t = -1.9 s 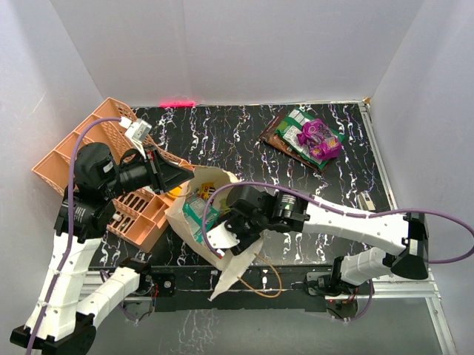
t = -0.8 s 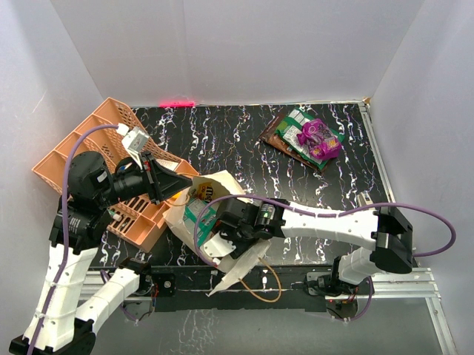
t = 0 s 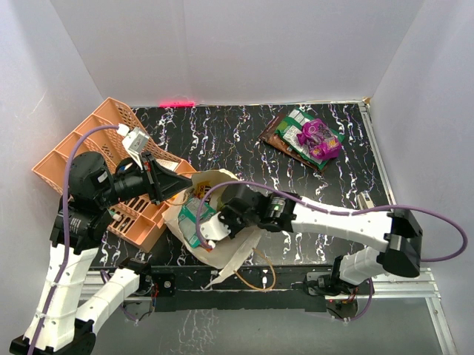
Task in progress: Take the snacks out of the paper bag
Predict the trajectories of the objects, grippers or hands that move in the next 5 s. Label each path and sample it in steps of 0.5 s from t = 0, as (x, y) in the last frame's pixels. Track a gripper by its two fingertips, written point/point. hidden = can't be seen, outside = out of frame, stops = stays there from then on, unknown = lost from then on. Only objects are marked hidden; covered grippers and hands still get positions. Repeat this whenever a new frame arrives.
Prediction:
paper bag: (211, 220) (207, 218) (210, 209) (211, 208) (212, 207) (212, 208) (211, 208) (212, 208) (212, 207) (213, 213) (215, 225)
red snack bag: (217, 226) (216, 211) (212, 168) (264, 124) (288, 127) (250, 137) (285, 169) (292, 174) stops
teal candy bag: (196, 221) (194, 222) (203, 215) (201, 212) (201, 212) (201, 212) (200, 212) (200, 212) (201, 212) (198, 217) (196, 221)
orange snack bag: (203, 234) (204, 232) (208, 223) (208, 221) (208, 220) (207, 221) (207, 221) (207, 222) (208, 221) (206, 227) (205, 233)
light green snack packet: (221, 206) hidden (226, 210) (221, 215) (221, 215) (221, 215) (221, 215) (221, 215) (221, 215) (221, 215) (221, 219)
robot's left gripper: (192, 181)/(192, 181) (183, 175)/(183, 175) (178, 164)/(178, 164) (176, 162)/(177, 162) (177, 162)/(177, 162) (176, 162)/(176, 162) (176, 162)/(176, 162) (177, 163)/(177, 163) (180, 165)/(180, 165) (184, 174)/(185, 174) (186, 185)/(186, 185)
robot's right gripper: (226, 213)/(225, 211) (210, 188)/(210, 186) (213, 149)/(214, 146) (279, 81)/(282, 79) (297, 111)/(299, 110) (260, 122)/(262, 123) (309, 173)/(309, 174) (323, 177)/(327, 186) (325, 161)/(333, 176) (234, 153)/(248, 149) (215, 207)/(212, 179)

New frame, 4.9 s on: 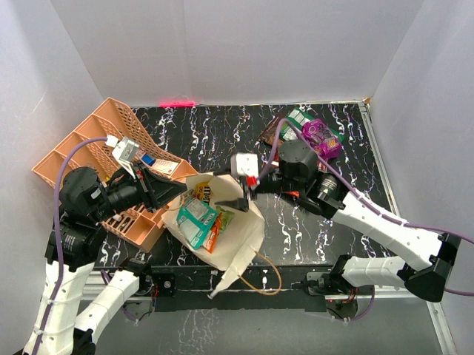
paper bag: (216, 223) (209, 233) (209, 232) (210, 230) (210, 229) (211, 229) (212, 228) (211, 227) stops
teal candy bag: (196, 221) (195, 224) (192, 222) (191, 221) (191, 221) (191, 219) (192, 220) (191, 221) (191, 223) (199, 221) (216, 189)
light green snack packet: (221, 219) hidden hidden hidden hidden hidden hidden hidden hidden hidden (216, 229)
yellow M&M's packet: (201, 198) (209, 206) (209, 205) (208, 203) stops
robot's right gripper: (214, 201)/(214, 173) (208, 242)/(200, 225) (213, 248)/(205, 234) (212, 238)/(206, 229) (204, 252)/(197, 241) (207, 234)/(203, 227) (212, 233)/(207, 225) (206, 230)/(202, 221) (201, 219)/(201, 218) (199, 210)/(198, 208) (226, 189)/(226, 187)

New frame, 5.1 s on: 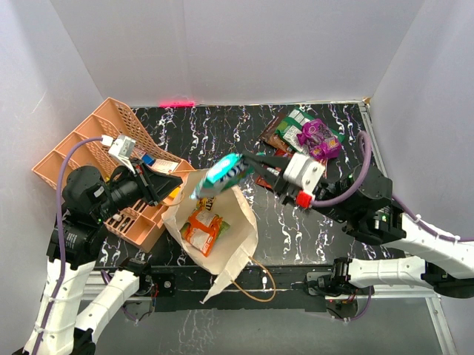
teal candy bag: (221, 176) (268, 127) (279, 138) (301, 166) (301, 176) stops
robot's right gripper: (240, 153)/(242, 151) (278, 104)/(280, 103) (271, 123)/(273, 123) (324, 166)/(336, 176) (252, 153)/(264, 137) (208, 247)/(196, 220) (211, 235)/(205, 221) (218, 237)/(211, 219) (212, 239)/(202, 221) (204, 230)/(202, 227) (208, 224)/(208, 222)

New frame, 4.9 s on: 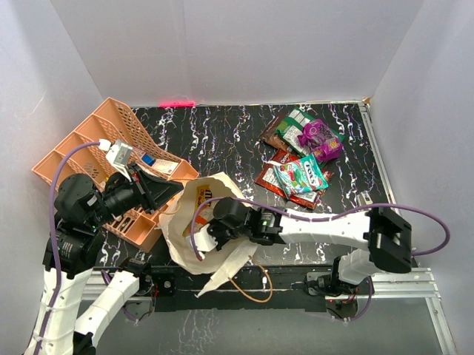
paper bag: (210, 226) (211, 225) (212, 224) (212, 224) (213, 224) (213, 225) (214, 233) (207, 239) (208, 211) (225, 188) (236, 220)
orange snack bag: (202, 226) (205, 216) (216, 202) (271, 161) (297, 160) (304, 174) stops
light green snack packet: hidden hidden (209, 230) (210, 229) (210, 230) (210, 230) (210, 235) (209, 239) (211, 225) (219, 203) (229, 218)
yellow M&M's packet: (203, 203) (201, 203) (201, 203) (201, 203) (201, 203) (202, 204) (206, 209) (211, 211) (207, 197) (214, 189) hidden
robot's left gripper: (183, 184)/(183, 184) (182, 184)/(182, 184) (181, 183)/(181, 183) (181, 183)/(181, 183) (181, 183)/(181, 183) (186, 185)/(186, 185) (191, 203)/(191, 203) (194, 205)/(194, 205) (202, 149)/(202, 149) (213, 156)/(213, 156) (229, 201)/(229, 201)
robot's right gripper: (208, 226)/(207, 225) (214, 219)/(214, 217) (225, 206)/(226, 204) (267, 142)/(269, 141) (313, 163)/(315, 163) (268, 170)/(287, 165) (261, 173)/(276, 153) (233, 224)/(228, 194) (221, 227)/(219, 206) (232, 226)/(233, 208) (239, 251)/(236, 233)

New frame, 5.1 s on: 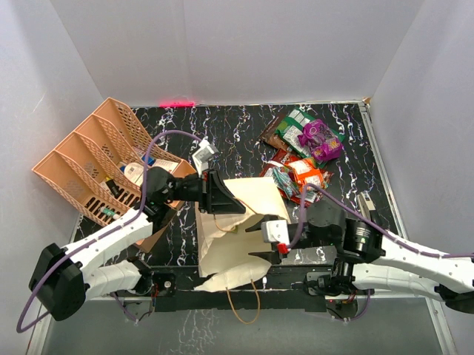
paper bag: (238, 231) (238, 231) (239, 230) (240, 228) (239, 228) (239, 224) (237, 219) (231, 214) stops
light green snack packet: (231, 225) hidden (229, 222) (229, 221) (227, 220) (224, 217) hidden hidden (215, 220) (220, 228) (241, 207)
robot's left gripper: (245, 209)/(245, 209) (246, 209)/(246, 209) (245, 205)/(245, 205) (245, 199)/(245, 199) (242, 197)/(242, 198) (241, 199)/(241, 199) (242, 199)/(242, 199) (240, 201)/(240, 201) (234, 203)/(234, 203) (229, 192)/(229, 192) (226, 188)/(226, 188)
robot's right gripper: (247, 253)/(244, 231) (239, 260)/(237, 250) (226, 249)/(226, 239) (234, 241)/(234, 232) (231, 244)/(230, 233) (233, 229)/(233, 218) (229, 229)/(229, 215) (223, 210)/(223, 205) (225, 207)/(226, 205) (236, 224)/(236, 222) (259, 207)/(259, 204)

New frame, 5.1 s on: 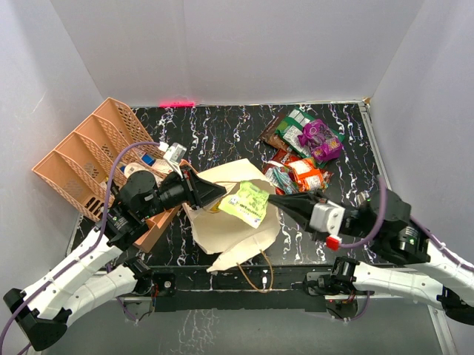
light green snack packet: (245, 203) (270, 170) (293, 139) (292, 146) (292, 151) stops
robot's left gripper: (225, 188)/(225, 188) (223, 188)/(223, 188) (223, 190)/(223, 190) (226, 192)/(226, 192) (226, 192)/(226, 192) (227, 190)/(227, 191) (226, 186)/(226, 186) (230, 183)/(230, 183) (233, 183)/(233, 183) (240, 184)/(240, 184) (239, 189)/(240, 189)
robot's right gripper: (266, 198)/(266, 196) (272, 144)/(274, 143) (308, 149)/(310, 148) (298, 151)/(312, 145) (271, 185)/(278, 163) (228, 242)/(224, 218) (222, 230)/(223, 211) (228, 222)/(236, 208) (227, 219)/(240, 213) (219, 207)/(233, 205) (202, 200)/(218, 199)

